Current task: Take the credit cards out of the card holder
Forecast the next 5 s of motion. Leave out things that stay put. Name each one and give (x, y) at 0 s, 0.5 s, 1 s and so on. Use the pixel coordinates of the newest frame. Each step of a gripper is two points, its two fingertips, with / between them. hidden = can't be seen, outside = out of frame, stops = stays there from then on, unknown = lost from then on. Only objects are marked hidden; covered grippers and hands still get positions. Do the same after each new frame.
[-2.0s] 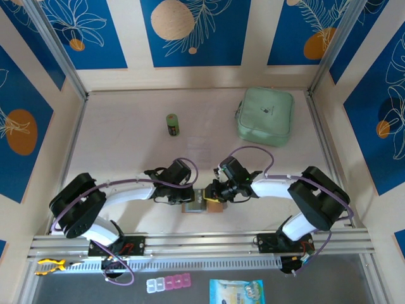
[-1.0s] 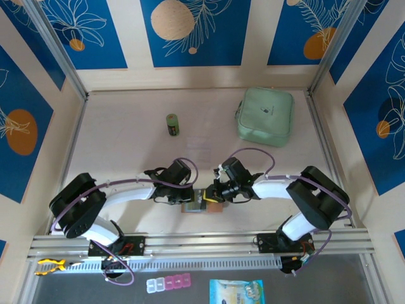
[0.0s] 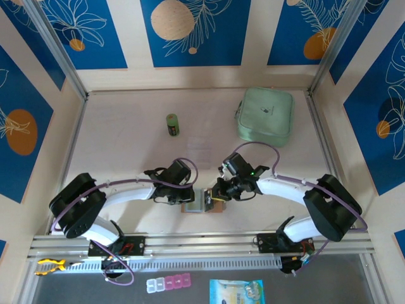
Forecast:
black credit card: (209, 199) (209, 200) (209, 199) (207, 188) (203, 169) (202, 150) (200, 154) (200, 160) (202, 167) stops
robot's left gripper: (191, 200)/(192, 200) (191, 200)/(192, 200) (191, 200)/(192, 200) (184, 190)/(187, 189) (172, 186)/(175, 185) (167, 189)/(170, 188) (165, 190)/(169, 189) (165, 190)/(168, 189) (164, 190)/(168, 189) (165, 190)/(168, 189) (170, 191)/(174, 189)
robot's right gripper: (213, 197)/(214, 197) (212, 198)/(214, 199) (213, 198)/(214, 198) (212, 188)/(212, 188) (206, 166)/(206, 166) (205, 148)/(205, 147) (203, 152)/(203, 152) (203, 158)/(203, 157) (204, 167)/(204, 165) (203, 160)/(203, 157) (206, 170)/(206, 169)

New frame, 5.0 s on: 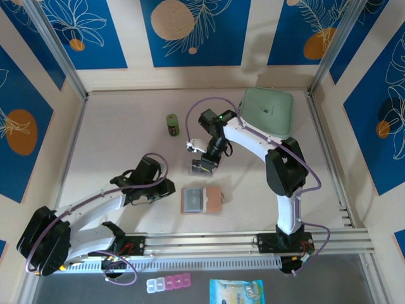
robot's left gripper: (170, 191)/(173, 189) (173, 191)/(176, 189) (175, 192)/(178, 191) (181, 197)/(184, 196) (182, 200)/(184, 200) (182, 201)/(183, 201) (181, 201)/(183, 201) (181, 201)/(182, 201) (184, 197)/(187, 195) (189, 198)/(194, 196) (192, 197)/(196, 195)
robot's right gripper: (206, 169)/(206, 168) (211, 174)/(211, 174) (211, 167)/(211, 166) (208, 179)/(208, 179) (201, 188)/(206, 188) (195, 195)/(200, 195) (194, 198)/(199, 199) (198, 199)/(203, 199) (200, 200)/(206, 201) (200, 200)/(206, 201) (202, 197)/(208, 197)

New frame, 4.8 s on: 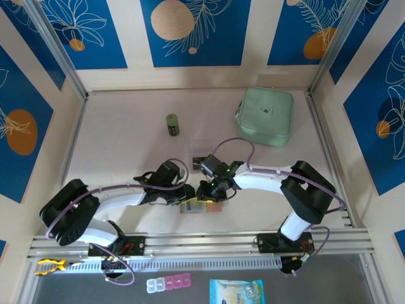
robot's left gripper: (191, 198)/(195, 196) (197, 195)/(202, 193) (207, 197)/(215, 194) (209, 197)/(218, 194) (209, 197)/(218, 194) (203, 195)/(213, 192) (187, 193)/(194, 191) (185, 198)/(188, 197) stops
robot's right gripper: (200, 199)/(206, 200) (208, 196)/(214, 196) (225, 198)/(231, 198) (228, 200)/(233, 201) (229, 199)/(234, 200) (223, 193)/(228, 193) (211, 192)/(216, 193) (203, 195)/(208, 195) (198, 195)/(203, 195) (199, 197)/(203, 197) (202, 197)/(207, 197)

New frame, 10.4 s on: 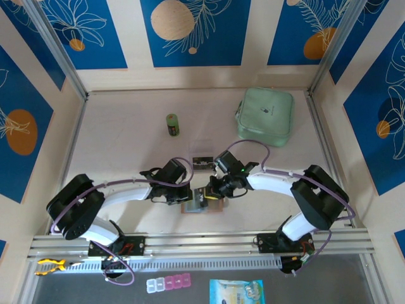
black credit card: (201, 198) (206, 197) (206, 198) (206, 199) (210, 192) (211, 179) (207, 162) (204, 157) (205, 162) stops
robot's left gripper: (190, 199)/(191, 199) (190, 199)/(191, 199) (191, 199)/(191, 199) (191, 199)/(191, 199) (189, 199)/(191, 199) (187, 195)/(189, 195) (179, 195)/(182, 194) (173, 196)/(176, 194) stops
robot's right gripper: (207, 195)/(208, 195) (212, 195)/(213, 195) (211, 195)/(212, 195) (210, 196)/(211, 196) (214, 189)/(214, 189) (214, 178)/(215, 178) (209, 161)/(209, 161) (205, 152)/(205, 152) (208, 158)/(208, 158) (208, 160)/(208, 158) (209, 155)/(210, 154)

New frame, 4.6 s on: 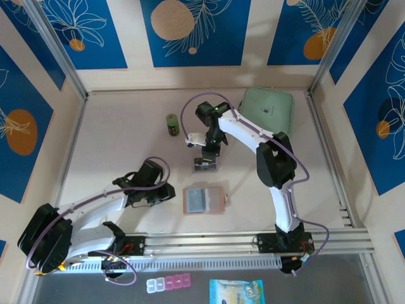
robot's left gripper: (170, 196)/(173, 194) (174, 195)/(177, 194) (184, 199)/(185, 198) (184, 201)/(185, 201) (183, 201)/(184, 201) (182, 201)/(183, 201) (182, 201)/(183, 201) (183, 198)/(185, 197) (186, 195)/(191, 194) (190, 198)/(195, 196) (192, 199)/(195, 198)
robot's right gripper: (208, 159)/(208, 156) (210, 158)/(210, 157) (211, 174)/(212, 174) (203, 186)/(209, 186) (198, 195)/(204, 195) (195, 200)/(200, 200) (199, 200)/(205, 200) stops

